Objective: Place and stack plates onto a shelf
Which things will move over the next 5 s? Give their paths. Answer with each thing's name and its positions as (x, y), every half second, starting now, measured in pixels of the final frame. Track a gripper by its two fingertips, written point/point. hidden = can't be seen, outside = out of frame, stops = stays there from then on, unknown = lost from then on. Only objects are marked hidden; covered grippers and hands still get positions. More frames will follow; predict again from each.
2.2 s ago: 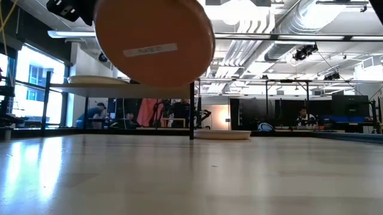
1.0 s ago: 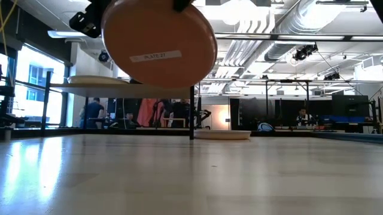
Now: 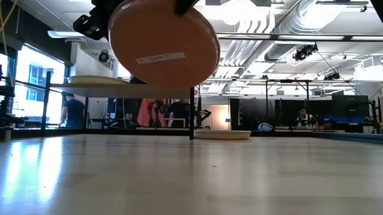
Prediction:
orange plate: (164, 42) (168, 43) (167, 42) (165, 38) (163, 33) (165, 31) (152, 25) (141, 28) (132, 36) (133, 34) (131, 31)
robot's left gripper: (118, 50)/(122, 48) (119, 51)/(122, 48) (120, 53)/(123, 50) (120, 53)/(123, 51) (117, 54)/(119, 52) (119, 53)/(119, 53) (117, 54)/(117, 54) (118, 56)/(118, 56) (114, 59)/(114, 59) (115, 55)/(115, 55) (109, 45)/(109, 45)
robot's right gripper: (181, 15)/(181, 15) (182, 18)/(182, 18) (175, 17)/(175, 17) (173, 14)/(173, 14) (168, 4)/(168, 4) (167, 2)/(167, 2) outside/(169, 3) outside/(194, 6) (212, 7)/(212, 15) (212, 21)/(211, 24) (207, 35)/(205, 36)

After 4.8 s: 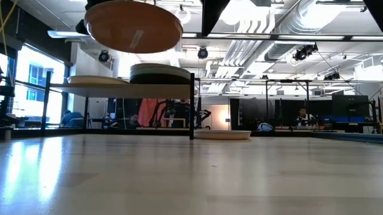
orange plate: (133, 27) (127, 38) (111, 48) (99, 55) (99, 61) (99, 68) (99, 74) (99, 77) stops
robot's left gripper: (113, 47)/(113, 47) (102, 46)/(102, 46) (82, 49)/(82, 49) (69, 51)/(69, 51) (67, 58)/(67, 58) (72, 65)/(72, 65) (73, 69)/(73, 69) (71, 70)/(74, 70) (76, 66)/(79, 66) (89, 44)/(92, 42) (92, 27)/(93, 24)
robot's right gripper: (207, 33)/(206, 35) (213, 34)/(212, 35) (251, 52)/(249, 52) (254, 53)/(252, 54) (250, 52)/(248, 53) (249, 52)/(248, 53) (248, 52)/(247, 53) (248, 52)/(247, 53) (247, 51)/(246, 52) (240, 46)/(239, 50) (237, 57)/(235, 61)

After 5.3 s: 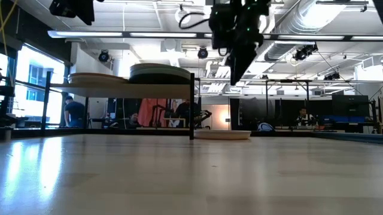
beige plate: (222, 135) (222, 135) (222, 135) (222, 135) (224, 135) (236, 135) (250, 131) (242, 116) (224, 87) (199, 49) (171, 7)
robot's left gripper: (91, 26)/(92, 23) (90, 24)/(91, 22) (91, 25)/(92, 23) (91, 25)/(92, 23) (91, 26)/(93, 23) (92, 27)/(94, 24) (94, 31)/(96, 29) (79, 34)/(81, 33) (77, 35)/(78, 32) (75, 32)/(81, 27) (81, 25)/(87, 19)
robot's right gripper: (235, 81)/(233, 84) (247, 103)/(244, 106) (233, 120)/(229, 120) (234, 132)/(231, 130) (237, 140)/(235, 139) (242, 140)/(241, 140) (249, 128)/(249, 128) (244, 109)/(244, 109) (215, 62)/(215, 62) (200, 2)/(200, 2) outside

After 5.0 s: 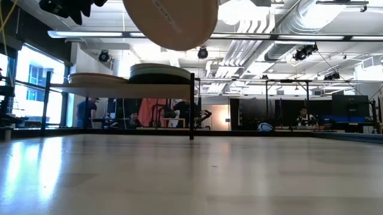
beige plate: (171, 7) (157, 13) (158, 16) (158, 18) (158, 17) (159, 11) (154, 10) (131, 13) (123, 30) (125, 44) (116, 57)
robot's left gripper: (81, 25)/(87, 19) (84, 23)/(91, 16) (96, 34)/(104, 28) (111, 41)/(118, 35) (115, 39)/(120, 33) (118, 36)/(118, 36) (118, 36)/(118, 36) (103, 42)/(103, 42) (101, 48)/(101, 48) (99, 51)/(99, 51) (88, 58)/(88, 58)
robot's right gripper: outside outside outside outside outside outside outside outside outside (203, 23)/(200, 26) (204, 41)/(201, 43)

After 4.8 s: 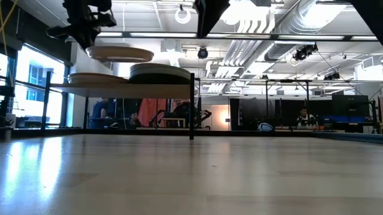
beige plate: (120, 54) (110, 61) (100, 64) (101, 70) (101, 71) (99, 75) stops
robot's left gripper: (92, 56)/(92, 56) (81, 60)/(81, 60) (69, 60)/(69, 60) (71, 64)/(72, 64) (73, 67)/(73, 67) (69, 66)/(73, 67) (79, 59)/(83, 59) (74, 35)/(76, 33) (41, 4)/outside outside outside
robot's right gripper: (203, 36)/(200, 37) (206, 47)/(203, 49) (209, 49)/(205, 52) (209, 49)/(205, 52) (209, 49)/(205, 52) (209, 49)/(205, 52) (208, 47)/(205, 51) (207, 37)/(207, 44) (202, 7)/(204, 20) outside outside

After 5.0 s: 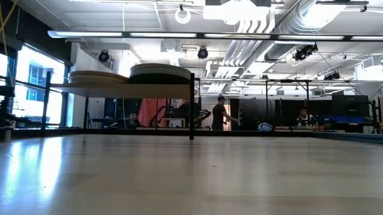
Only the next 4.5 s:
pale green plate: hidden hidden hidden hidden hidden (3, 108) (6, 145) hidden hidden hidden

